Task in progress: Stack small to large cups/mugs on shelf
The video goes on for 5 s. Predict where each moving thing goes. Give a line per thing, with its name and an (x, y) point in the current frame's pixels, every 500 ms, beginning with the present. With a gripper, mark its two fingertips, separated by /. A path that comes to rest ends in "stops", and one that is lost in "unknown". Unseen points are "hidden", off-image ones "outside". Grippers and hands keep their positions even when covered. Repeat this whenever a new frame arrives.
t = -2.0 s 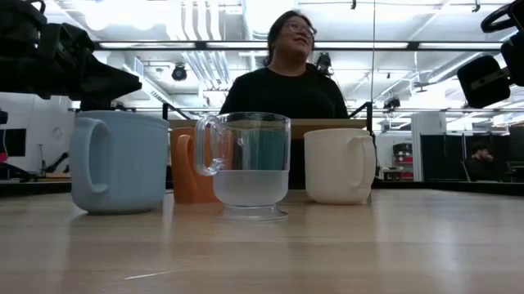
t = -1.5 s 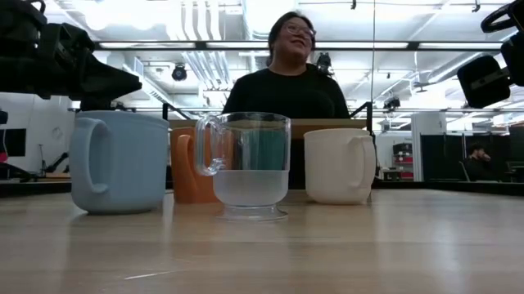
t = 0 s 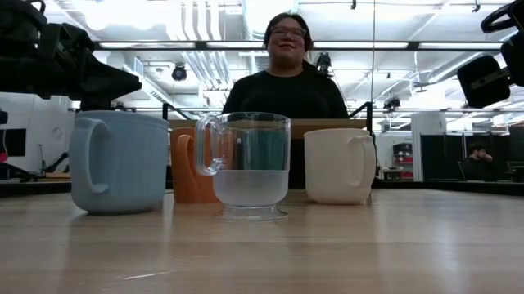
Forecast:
robot's right gripper: (515, 42)/(515, 42) (512, 41)/(512, 41) (512, 42)/(512, 42) (513, 40)/(513, 41) (507, 43)/(507, 43) (489, 48)/(489, 48) (480, 51)/(480, 51) (466, 39)/(466, 39) (432, 29)/(432, 29) (406, 13)/(406, 13) (407, 2)/(407, 2)

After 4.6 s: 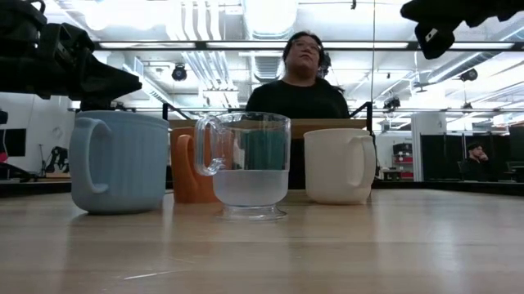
robot's right gripper: (402, 12)/(402, 12) (408, 2)/(408, 3) outside (390, 6)/(390, 6) (353, 12)/(353, 12) (348, 29)/(348, 29) (344, 37)/(344, 37) (325, 31)/(325, 32) (311, 23)/(311, 24) (344, 29)/(343, 30) (349, 77)/(349, 77)

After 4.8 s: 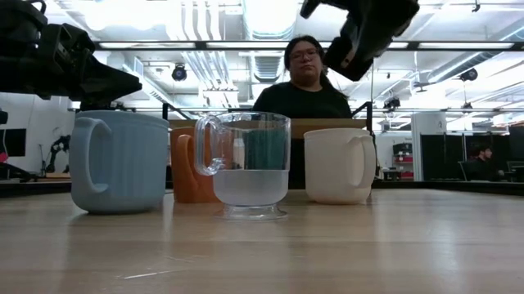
robot's right gripper: (358, 59)/(358, 59) (342, 81)/(342, 81) (310, 48)/(310, 49) (284, 33)/(280, 42) (291, 18)/(285, 33) outside/(272, 7) (270, 19)/(263, 39) (262, 43)/(255, 62) (258, 61)/(251, 78) (260, 77)/(254, 91) (280, 95)/(272, 107)

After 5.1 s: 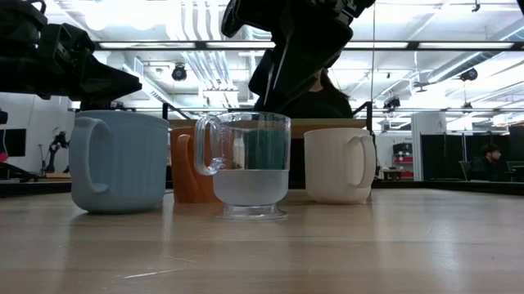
clear plastic mug with frosted bottom: (247, 166) (247, 166) (247, 166) (249, 164) (265, 165) (280, 166) (293, 166) (296, 166) (297, 167) stops
robot's right gripper: (280, 95)/(272, 107) (279, 105)/(272, 116) (282, 101)/(274, 112) (288, 105)/(280, 117) (305, 120)/(296, 130) (323, 130)/(312, 139) (331, 134)/(320, 143) (330, 135)/(321, 143) stops

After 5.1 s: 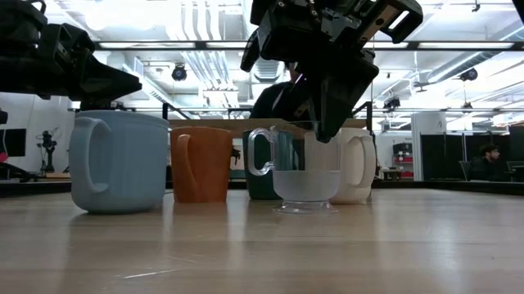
clear plastic mug with frosted bottom: (300, 167) (298, 167) (295, 167) (293, 168) (295, 168) (298, 168) (298, 168) (287, 133) (286, 89) (298, 84) (299, 85)
robot's right gripper: (328, 138)/(324, 141) (322, 147)/(318, 149) (318, 152)/(314, 153) (314, 155)/(311, 156) (312, 157)/(309, 157) (318, 156)/(315, 156) (316, 155)/(316, 155) (293, 113)/(293, 113) (310, 74)/(310, 74) (295, 51)/(295, 51) (296, 67)/(296, 67)

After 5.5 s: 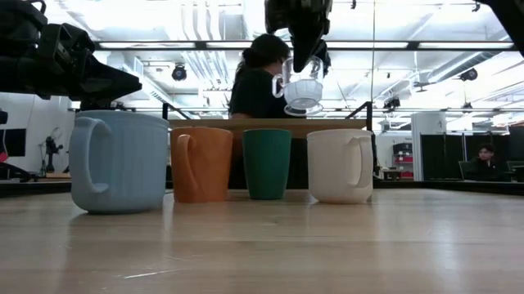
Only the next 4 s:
clear plastic mug with frosted bottom: (300, 86) (305, 90) (318, 97) (326, 101) (329, 104) (328, 106) stops
robot's right gripper: (297, 72)/(297, 72) (300, 79)/(300, 79) (311, 90)/(311, 90) (319, 97)/(319, 97) (323, 100)/(323, 100) (321, 103)/(321, 103) (321, 104)/(321, 104) (322, 105)/(322, 105) (322, 109)/(322, 109)

